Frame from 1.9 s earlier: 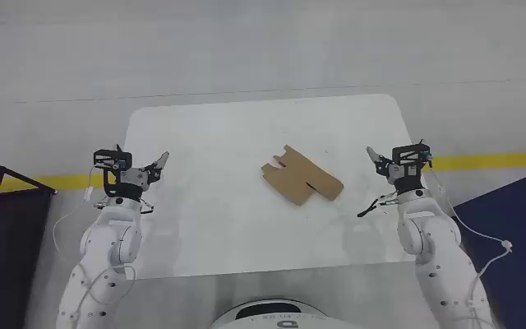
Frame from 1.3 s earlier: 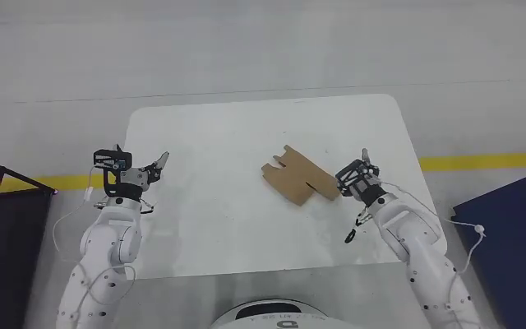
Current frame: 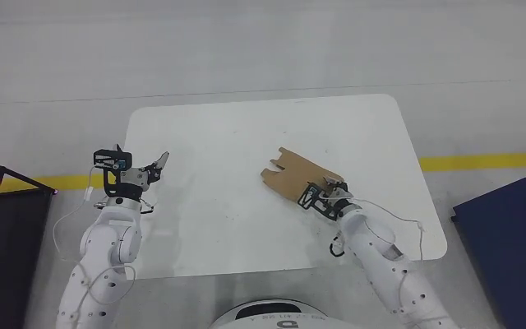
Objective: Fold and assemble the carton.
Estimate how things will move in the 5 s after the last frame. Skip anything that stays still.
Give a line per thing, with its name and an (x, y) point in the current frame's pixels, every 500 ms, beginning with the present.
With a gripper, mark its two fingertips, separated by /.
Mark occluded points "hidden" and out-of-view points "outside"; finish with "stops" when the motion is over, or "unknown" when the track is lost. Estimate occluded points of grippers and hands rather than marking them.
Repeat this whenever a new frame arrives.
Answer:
brown cardboard carton: (302, 177) (302, 173) (341, 127) (356, 114) (357, 113) (294, 118) (270, 117) (264, 114) (273, 110) (282, 105) (281, 110)
robot's right gripper: (319, 191)/(331, 174) (330, 173)/(330, 172) (380, 137)/(380, 137) (402, 135)/(403, 135) (402, 135)/(403, 135) (338, 124)/(338, 124) (246, 160)/(246, 160) (238, 155)/(238, 154) (251, 148)/(251, 148) (292, 127)/(292, 127) (309, 121)/(310, 121)

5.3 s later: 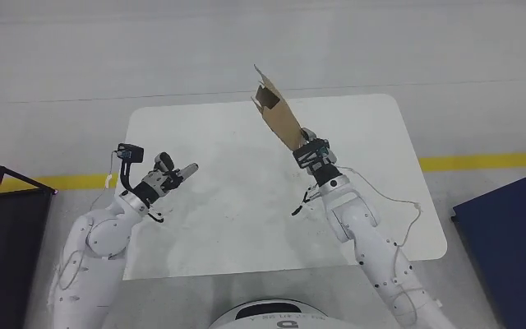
brown cardboard carton: (279, 114) (266, 128) (253, 142) (240, 156) (234, 163) (232, 158) (234, 144) (236, 131) (240, 142) (243, 150) (246, 147)
robot's left gripper: (168, 157)/(198, 167) (182, 136)/(208, 165) (169, 107)/(211, 143) (182, 108)/(214, 149) (198, 132)/(213, 163) (208, 156)/(208, 156) (199, 128)/(200, 128) (213, 136)/(214, 136) (218, 148)/(218, 148) stops
robot's right gripper: (299, 130)/(300, 130) (273, 156)/(274, 156) (266, 161)/(266, 160) (262, 160)/(263, 160) (255, 167)/(255, 166) (258, 164)/(258, 164) (273, 153)/(304, 130) (253, 167)/(291, 127) (244, 176)/(273, 130) (238, 198)/(256, 149) (246, 184)/(272, 137)

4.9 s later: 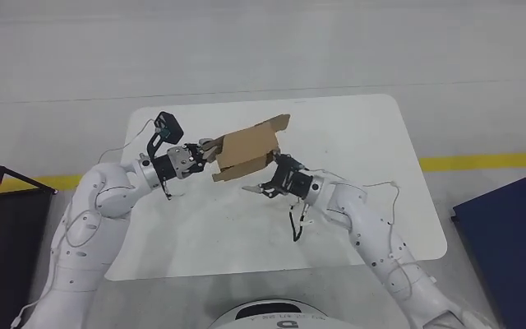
brown cardboard carton: (247, 149) (242, 141) (241, 137) (243, 139) (243, 139) (245, 139) (247, 140) (247, 139) (257, 125) (268, 113) (273, 124)
robot's left gripper: (220, 147)/(220, 147) (215, 140)/(215, 141) (215, 130)/(216, 130) (217, 132)/(218, 133) (216, 132)/(217, 132) (220, 133)/(221, 134) (219, 131)/(220, 132) (220, 129)/(221, 130) (164, 92)/(207, 122) (142, 100)/(187, 117) (148, 101)/(186, 112)
robot's right gripper: (243, 191)/(265, 142) (258, 169)/(283, 131) (269, 143)/(277, 126) (263, 144)/(266, 133) (266, 139)/(267, 134) (267, 141)/(264, 138) (267, 139)/(263, 136) (260, 138)/(260, 138) (265, 123)/(265, 123) (262, 128)/(262, 128) (269, 136)/(269, 136)

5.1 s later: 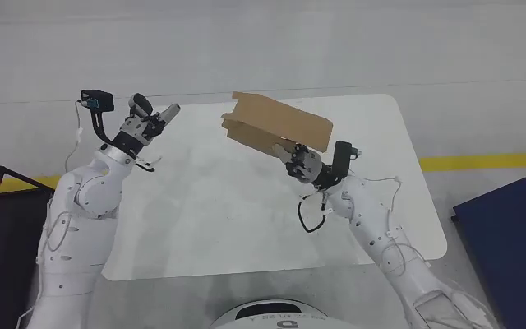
brown cardboard carton: (274, 127) (272, 140) (275, 146) (276, 149) (277, 148) (273, 152) (267, 161) (267, 166) (268, 157) (270, 147) (270, 148)
robot's left gripper: (144, 99)/(180, 108) (177, 93)/(215, 125) (209, 107)/(243, 146) (203, 101)/(239, 139) (191, 97)/(227, 134) (197, 103)/(226, 148) (209, 94)/(238, 135) (216, 97)/(241, 133) (190, 82)/(218, 115) (185, 85)/(215, 131) (205, 95)/(234, 145)
robot's right gripper: (273, 145)/(273, 144) (272, 160)/(272, 160) (270, 166)/(270, 166) (271, 167)/(271, 167) (273, 169)/(273, 169) (269, 173)/(269, 173) (259, 187)/(259, 186) (257, 190)/(257, 189) (261, 182)/(261, 181) (266, 170)/(266, 170) (266, 170)/(266, 170)

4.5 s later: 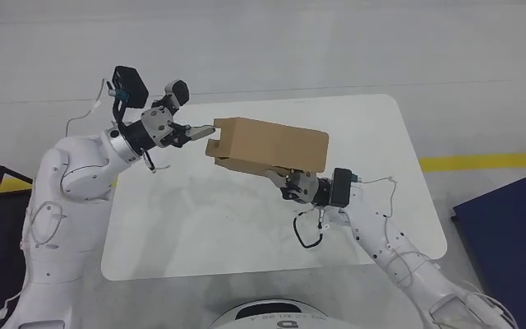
brown cardboard carton: (270, 147) (270, 148) (270, 149) (270, 149) (270, 149) (274, 143) (279, 134) (273, 135) (270, 143) (269, 150) (266, 156)
robot's left gripper: (185, 85)/(215, 131) (205, 95)/(234, 145) (221, 102)/(248, 154) (190, 84)/(224, 130) (159, 102)/(189, 127) (182, 115)/(199, 141) (185, 113)/(200, 140) (203, 125)/(204, 152) (216, 117)/(229, 144) (208, 119)/(223, 143) (219, 123)/(238, 152)
robot's right gripper: (266, 170)/(266, 170) (266, 170)/(266, 170) (266, 170)/(266, 170) (266, 170)/(266, 170) (266, 170)/(266, 170) (271, 163)/(271, 162) (277, 160)/(277, 159) (274, 157)/(274, 157) (259, 161)/(259, 160) (261, 167)/(261, 166) (256, 174)/(256, 174)

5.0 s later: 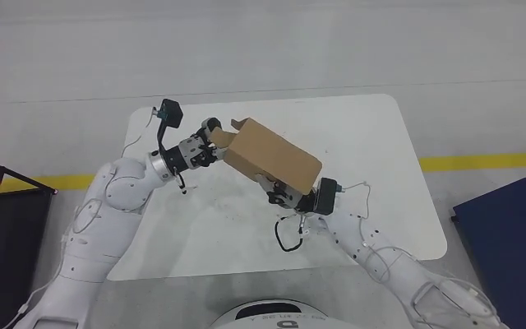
brown cardboard carton: (266, 156) (267, 153) (267, 151) (268, 149) (269, 149) (270, 150) (269, 148) (278, 147) (274, 145) (270, 144) (267, 143)
robot's left gripper: (219, 123)/(238, 152) (193, 115)/(214, 140) (175, 87)/(209, 113) (197, 89)/(229, 119) (209, 101)/(236, 139) (214, 100)/(241, 138) (219, 106)/(248, 146) (200, 100)/(230, 138) (165, 103)/(196, 126) (199, 102)/(225, 120) (211, 100)/(233, 130)
robot's right gripper: (256, 174)/(256, 174) (265, 170)/(265, 170) (258, 171)/(258, 171) (260, 169)/(260, 168) (262, 167)/(263, 166) (259, 168)/(259, 168) (257, 168)/(258, 167) (269, 165)/(269, 165) (269, 166)/(269, 166) stops

